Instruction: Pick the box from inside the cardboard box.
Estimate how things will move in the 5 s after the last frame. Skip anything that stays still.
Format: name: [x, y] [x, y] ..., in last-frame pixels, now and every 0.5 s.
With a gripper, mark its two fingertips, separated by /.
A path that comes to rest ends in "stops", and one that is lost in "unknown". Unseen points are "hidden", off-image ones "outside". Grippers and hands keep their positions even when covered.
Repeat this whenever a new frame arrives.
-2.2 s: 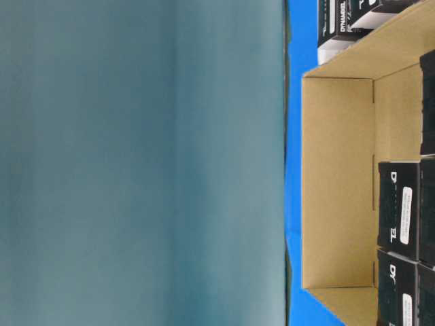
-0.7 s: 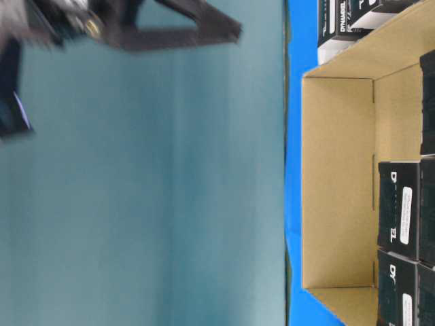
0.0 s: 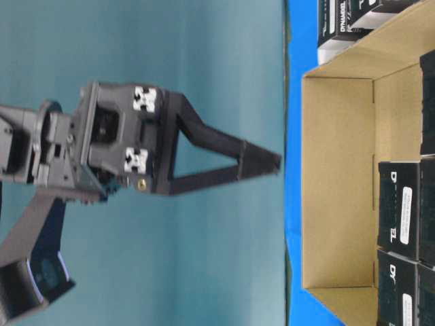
black and white Dynamixel box: [406, 208] [406, 208] [406, 208] [403, 204] [397, 195] [393, 190] [390, 187] [351, 182] [257, 167] [217, 29] hidden
black robot gripper: [280, 163]/[277, 164] [336, 210]/[329, 208] [399, 226]/[387, 222] [415, 221]/[401, 217] [410, 203]/[398, 200] [413, 193]/[392, 190] [424, 186]/[392, 182] [388, 179]/[363, 177] [281, 166]/[272, 165] [231, 1]/[228, 20] outside

